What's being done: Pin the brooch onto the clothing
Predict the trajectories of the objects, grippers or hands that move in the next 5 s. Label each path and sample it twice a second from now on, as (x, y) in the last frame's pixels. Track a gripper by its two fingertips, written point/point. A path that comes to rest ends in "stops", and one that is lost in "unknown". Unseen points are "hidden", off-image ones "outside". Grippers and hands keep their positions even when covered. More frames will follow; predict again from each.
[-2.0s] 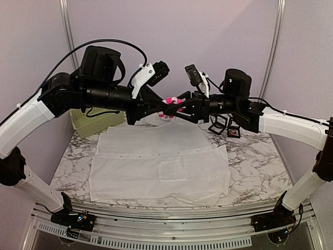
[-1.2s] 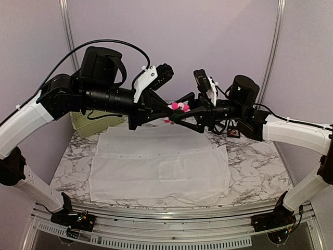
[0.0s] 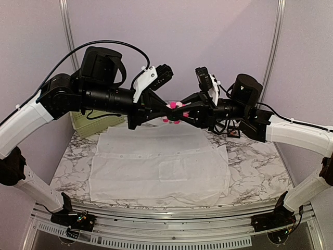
pink flower brooch: (175, 113) (176, 111) (175, 109) (176, 106) (175, 105) (177, 105) (191, 113) (200, 124) (201, 129) (202, 136) (203, 141)
robot's left gripper: (171, 111)/(172, 113) (172, 112)/(173, 113) (170, 108)/(171, 110) (171, 104)/(171, 106) (171, 105)/(172, 106) (164, 91)/(171, 113) (142, 103)/(147, 128) (152, 132)/(155, 149) (173, 158)/(178, 168) (183, 156)/(189, 167) (188, 161)/(190, 164)
robot's right gripper: (172, 112)/(171, 108) (172, 121)/(169, 109) (186, 122)/(182, 108) (181, 111)/(176, 97) (175, 106)/(174, 103) (174, 101)/(174, 100) (193, 114)/(194, 114) (200, 124)/(201, 124) (201, 126)/(202, 126) (203, 135)/(204, 135) (202, 138)/(203, 138)

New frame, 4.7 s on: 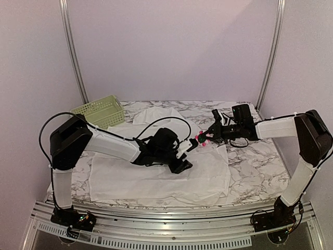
pink flower brooch: (203, 139) (203, 143) (204, 145) (205, 146) (203, 148) (199, 150) (198, 151) (199, 152) (198, 153) (198, 154) (199, 158)
robot's left gripper: (186, 157)/(191, 166) (188, 165)/(188, 165) (190, 149)/(197, 161) (190, 160)/(193, 165) (190, 165)/(191, 165) (192, 162)/(193, 164) (191, 159)/(193, 166) (192, 164)/(192, 166) stops
robot's right gripper: (202, 136)/(203, 136) (202, 141)/(202, 142) (203, 141)/(203, 142) (205, 143)/(206, 143) (203, 145)/(204, 145) (200, 146)/(200, 147) (199, 147)/(200, 148) (200, 149)/(200, 150) (199, 150)/(199, 151) (198, 151)/(199, 152) (198, 155)/(198, 156)

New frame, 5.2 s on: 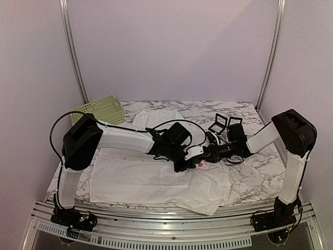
robot's left gripper: (193, 166)/(193, 166) (194, 165)/(194, 165) (197, 157)/(197, 158) (197, 157)/(197, 157) (194, 156)/(195, 161) (190, 155)/(192, 166) (186, 158)/(189, 167) (190, 162)/(193, 169) (193, 163)/(196, 166) stops
robot's right gripper: (197, 157)/(198, 158) (198, 160)/(198, 160) (199, 157)/(200, 158) (199, 156)/(200, 157) (199, 159)/(200, 160) (198, 163)/(198, 163) (197, 164)/(198, 165) (197, 163)/(198, 164) (197, 162)/(197, 163) (197, 161)/(197, 162) (204, 152)/(204, 156)

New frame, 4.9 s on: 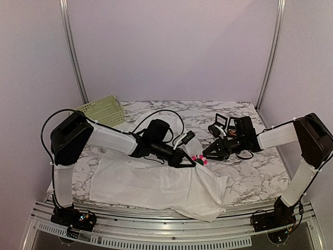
pink flower brooch: (199, 160) (198, 156) (197, 157) (196, 158) (195, 158) (196, 158) (195, 157) (196, 157) (196, 157) (195, 158) (188, 161)
white shirt: (158, 167) (158, 165) (157, 166) (156, 166) (156, 166) (156, 166) (155, 166) (156, 166) (156, 166) (156, 166) (151, 164)
robot's left gripper: (194, 164)/(194, 164) (193, 159)/(193, 160) (191, 161)/(192, 162) (191, 162)/(192, 163) (191, 162)/(191, 163) (190, 161)/(191, 162) (189, 161)/(189, 162) (189, 160)/(190, 161) (190, 160)/(190, 161) (189, 160)/(190, 162) (185, 160)/(185, 162)
robot's right gripper: (203, 154)/(203, 157) (208, 164)/(209, 160) (198, 166)/(202, 151) (191, 167)/(194, 153) (191, 162)/(193, 156) (191, 159)/(192, 155) (191, 157)/(191, 154) (192, 156)/(193, 154) (193, 157)/(194, 155) (193, 160)/(194, 156) (199, 160)/(199, 152)

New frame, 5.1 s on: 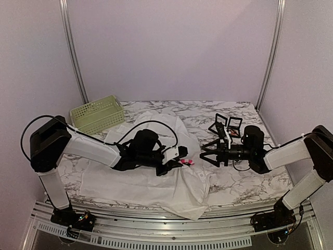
pink flower brooch: (186, 162) (181, 177) (179, 177) (184, 161) (186, 158) (186, 159) (191, 162) (196, 164) (199, 162) stops
white shirt: (149, 164) (148, 168) (148, 169) (155, 162) (155, 160) (155, 160) (156, 161) (159, 163) (162, 165) stops
robot's left gripper: (182, 163)/(182, 165) (177, 168)/(173, 184) (157, 152)/(158, 171) (132, 159)/(137, 175) (134, 143)/(143, 159) (114, 133)/(125, 143) (110, 140)/(122, 148) (110, 137)/(124, 147) (126, 122)/(141, 135) (127, 124)/(141, 137) (128, 125)/(142, 138)
robot's right gripper: (200, 156)/(202, 148) (191, 144)/(201, 142) (189, 151)/(192, 151) (197, 124)/(198, 124) (195, 121)/(204, 120) (193, 168)/(199, 167) (202, 176)/(207, 177) (212, 163)/(222, 165) (230, 122)/(242, 123) (226, 128)/(236, 127) (225, 130)/(236, 129)

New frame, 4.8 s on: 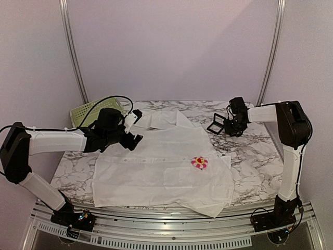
round pin badge: hidden hidden hidden hidden (198, 111) (182, 126) (179, 128) (178, 129) (178, 130) (170, 118) (169, 115)
robot's left gripper: (128, 125)/(142, 138) (129, 125)/(143, 138) (129, 127)/(143, 140) (130, 127)/(144, 141) (150, 120)/(160, 135) (167, 127)/(171, 137) (172, 132)/(174, 138) (174, 131)/(175, 132) (173, 133)/(173, 134) (165, 120)/(165, 120) (164, 117)/(164, 117)
robot's right gripper: (226, 129)/(236, 128) (227, 132)/(234, 130) (228, 130)/(230, 129) (229, 125)/(230, 124) (192, 107)/(193, 106) (174, 124)/(174, 123) (171, 125)/(170, 124) (170, 126)/(170, 125) (169, 127)/(169, 116) (186, 128)/(184, 112) (172, 124)/(171, 119)

